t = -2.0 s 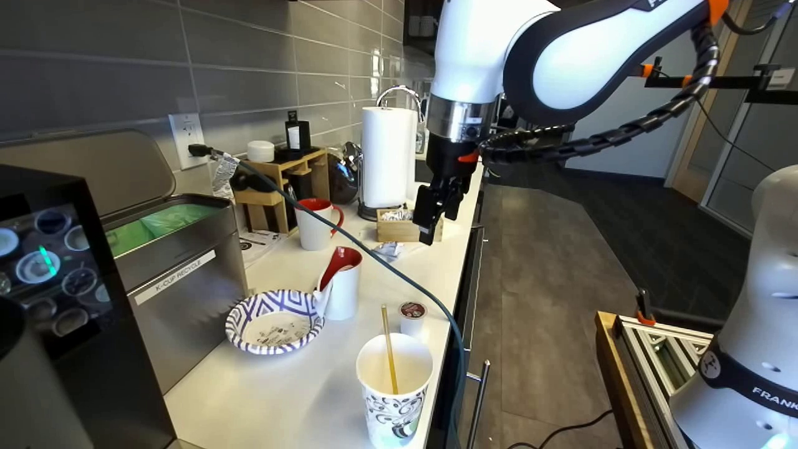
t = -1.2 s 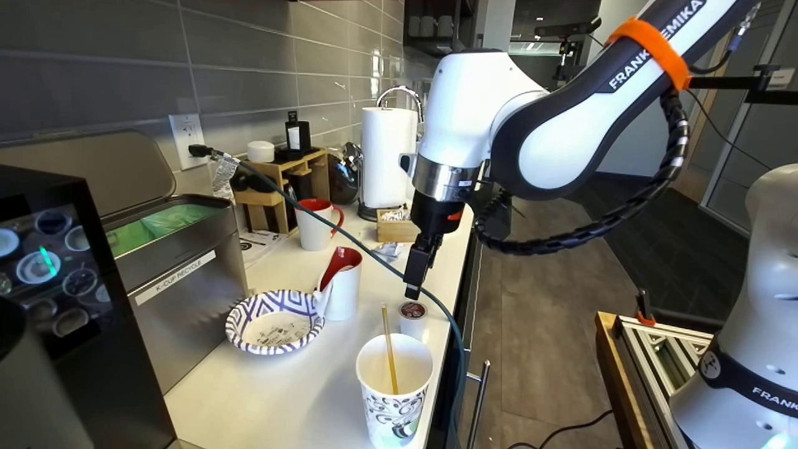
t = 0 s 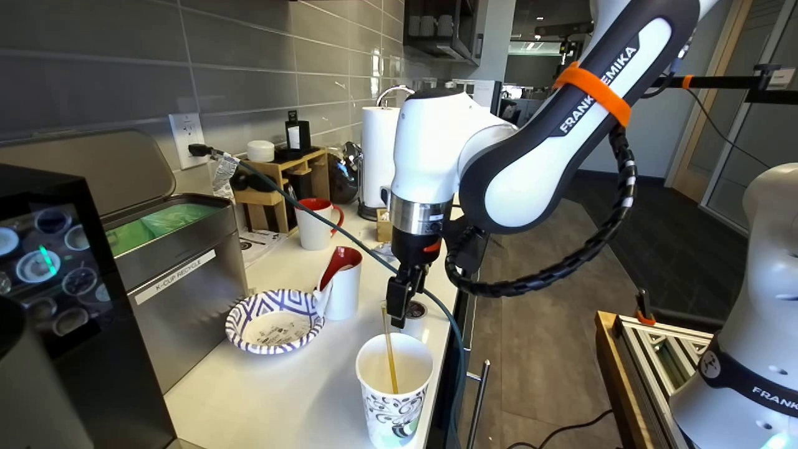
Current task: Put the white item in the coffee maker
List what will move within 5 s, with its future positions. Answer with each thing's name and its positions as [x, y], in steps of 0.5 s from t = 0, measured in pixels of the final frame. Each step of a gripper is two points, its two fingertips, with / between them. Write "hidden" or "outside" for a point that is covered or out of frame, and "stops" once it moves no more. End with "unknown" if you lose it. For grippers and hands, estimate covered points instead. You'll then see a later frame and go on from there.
white coffee pod: [413, 318] [413, 318] [413, 318] [413, 318] [413, 318] [413, 318] [413, 318] [412, 315] [411, 298] [402, 240] [391, 217]
gripper: [416, 292]/[399, 325] [415, 294]/[398, 324] [416, 295]/[401, 325] [424, 293]/[411, 325] [422, 298]/[411, 326] [422, 300]/[411, 325] [421, 304]/[411, 325] [419, 304]/[410, 322] [420, 285]/[416, 304] [410, 221]/[412, 244] [399, 180]/[410, 211]

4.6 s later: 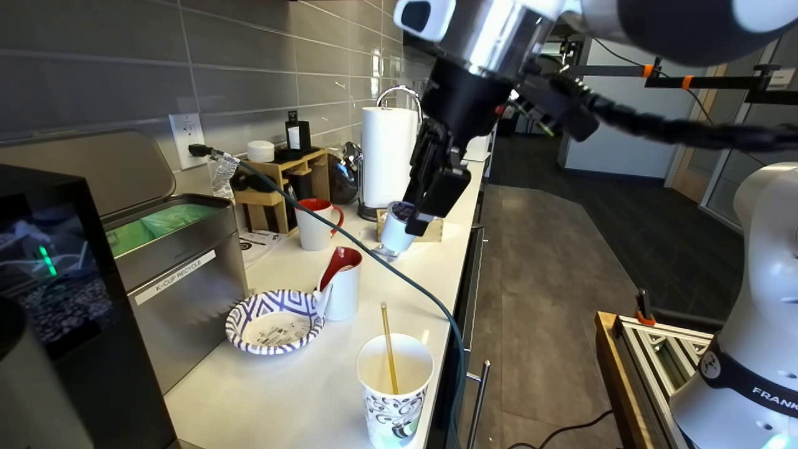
white coffee pod: [400, 228] [389, 214] [285, 161] [160, 126] [17, 167] [0, 181] hidden hidden hidden hidden hidden
gripper: [409, 207]/[413, 231] [396, 184]/[407, 215] [332, 167]/[340, 199] [195, 79]/[200, 100] outside [17, 114]/outside outside outside outside outside outside

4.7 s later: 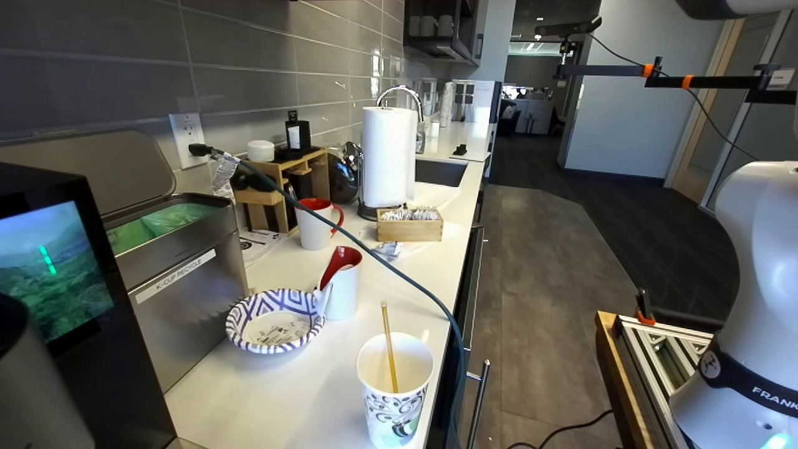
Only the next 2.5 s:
gripper: outside outside outside [187, 96]/outside [314, 66]/[227, 69] [451, 117]/[441, 147]

